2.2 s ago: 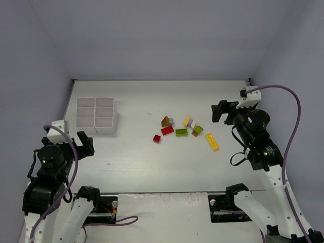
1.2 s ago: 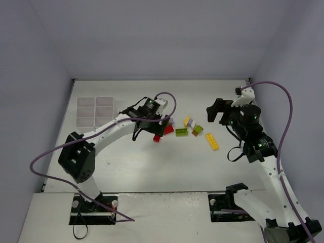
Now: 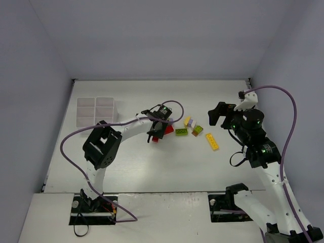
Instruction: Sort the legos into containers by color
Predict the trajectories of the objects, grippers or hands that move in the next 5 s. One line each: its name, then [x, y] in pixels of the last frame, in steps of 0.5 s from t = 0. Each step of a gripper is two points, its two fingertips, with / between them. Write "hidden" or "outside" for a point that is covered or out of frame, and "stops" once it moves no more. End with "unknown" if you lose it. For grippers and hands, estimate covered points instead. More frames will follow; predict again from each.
small red lego brick: [155, 139] hidden hidden hidden hidden hidden hidden hidden hidden [87, 126] [87, 126]
robot's left gripper: [154, 135]/[159, 137] [108, 111]/[115, 111] [79, 103]/[85, 102] [79, 109]/[85, 108] [79, 114]/[85, 112] [81, 118]/[86, 116] [81, 117]/[87, 115] [81, 118]/[88, 116] [104, 100]/[111, 101] [160, 119]/[165, 123] [169, 127]/[173, 131]
robot's right gripper: [209, 112]/[229, 112] [209, 112]/[229, 112] [207, 113]/[227, 112] [208, 115]/[229, 114] [209, 116]/[230, 115] [209, 117]/[230, 116] stops

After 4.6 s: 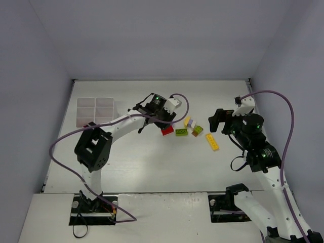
long red lego brick: [167, 131] [166, 131] [164, 132] [145, 122] [105, 118] [84, 123] [88, 124] [88, 125] [88, 125] hidden [88, 125]
robot's left gripper: [164, 122]/[169, 127] [168, 128]/[173, 132] [169, 130]/[172, 133] [145, 115]/[151, 116] [92, 117]/[96, 112] [77, 125]/[79, 119] [82, 125]/[83, 120] [82, 125]/[84, 116] [99, 109]/[105, 102] [165, 107]/[173, 111] [185, 124]/[189, 130]
robot's right gripper: [209, 118]/[230, 116] [210, 119]/[231, 118] [210, 119]/[232, 118] [211, 119]/[232, 118] [206, 122]/[226, 119] [206, 122]/[226, 119] [206, 122]/[226, 119] [206, 122]/[226, 119] [204, 122]/[224, 120] stops

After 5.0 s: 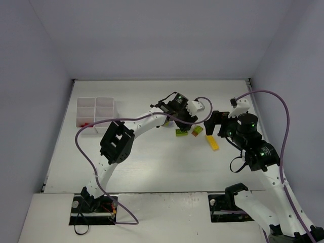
long green lego brick: [182, 132] [181, 133] [175, 132] hidden hidden [86, 113] hidden hidden hidden hidden hidden
robot's left gripper: [185, 123]/[189, 129] [181, 130]/[185, 136] [175, 130]/[178, 133] [117, 102]/[122, 99] [80, 109]/[82, 104] [82, 115]/[83, 110] [84, 116]/[86, 106] [87, 110]/[92, 101] [115, 105]/[125, 103] [120, 113]/[131, 113] [121, 114]/[132, 115]
robot's right gripper: [204, 122]/[224, 121] [205, 123]/[225, 122] [205, 123]/[225, 122] [204, 123]/[224, 122] [204, 123]/[224, 122] [206, 122]/[226, 122] [206, 122]/[226, 122] [204, 122]/[223, 124] [206, 139]/[223, 145] [206, 144]/[223, 150] [206, 144]/[213, 147]

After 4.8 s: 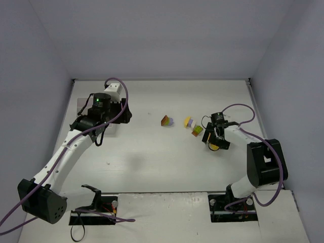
long yellow lego plate: [212, 142] [205, 143] [192, 134] [180, 126] [177, 126] [169, 123] [137, 112] hidden [90, 101] [91, 104] [91, 105]
robot's left gripper: [120, 114]/[131, 115] [124, 115]/[134, 116] [132, 116]/[142, 117] [161, 112]/[171, 113] [169, 116]/[178, 118] [175, 117]/[177, 118] [125, 99]/[128, 98] [76, 94]/[78, 92] [76, 94]/[78, 92] [73, 98]/[78, 93] [75, 96]/[82, 90]
robot's right gripper: [206, 143]/[220, 148] [202, 148]/[208, 149] [193, 144]/[199, 144] [178, 136]/[184, 135] [176, 135]/[182, 133] [175, 135]/[182, 133] [173, 129]/[192, 125] [183, 128]/[202, 125] [188, 126]/[208, 125] [191, 126]/[211, 125] [190, 127]/[208, 126]

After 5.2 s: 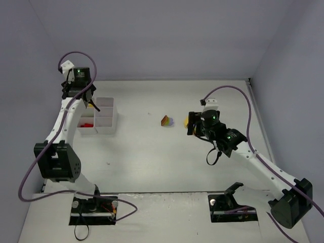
brown lego plate: [195, 133] [195, 133] [195, 133] [195, 133] [195, 133] hidden [195, 133] [195, 133] [194, 130] [187, 119] [178, 122]
small green lego brick: hidden hidden [198, 130] [198, 130] hidden hidden [197, 131] [197, 131] [196, 128] [189, 118] [181, 121]
robot's left gripper: [79, 94]/[88, 88] [123, 112]/[135, 112] [126, 120]/[138, 120] [127, 125]/[139, 125] [127, 126]/[138, 126] [126, 127]/[138, 127] [126, 127]/[138, 127] [126, 127]/[138, 127] [126, 127]/[138, 128] [133, 125]/[144, 125] [152, 113]/[161, 111]
robot's right gripper: [189, 126]/[205, 125] [188, 128]/[203, 128] [191, 130]/[205, 129] [191, 131]/[204, 135] [192, 132]/[202, 136] [192, 131]/[202, 134] [196, 126]/[204, 130] [196, 128]/[203, 131] [196, 128]/[201, 130] [185, 114]/[190, 113] [177, 121]/[182, 117]

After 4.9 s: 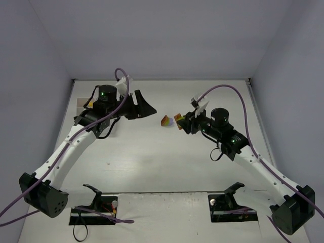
brown lego plate: [179, 121] [177, 124] [177, 125] [170, 125] [130, 121] [107, 121] [105, 123] hidden hidden hidden hidden
small green lego brick: [181, 120] [181, 122] [180, 123] [179, 124] [180, 125] [181, 127] [182, 127] [181, 127] [178, 128] [176, 130] [176, 130]
robot's left gripper: [147, 113]/[156, 111] [170, 121]/[179, 120] [173, 119]/[178, 118] [169, 119]/[172, 119] [135, 119]/[138, 119] [99, 117]/[101, 115] [100, 119]/[102, 117] [96, 120]/[106, 112] [125, 111]/[135, 105] [163, 124]/[173, 121] [172, 132]/[181, 131]
robot's right gripper: [178, 121]/[183, 117] [176, 123]/[180, 118] [176, 124]/[180, 119] [176, 126]/[180, 121] [176, 127]/[180, 122] [177, 129]/[181, 124] [179, 129]/[183, 124] [178, 129]/[182, 125] [174, 130]/[177, 125] [173, 132]/[176, 127] [173, 132]/[176, 127]

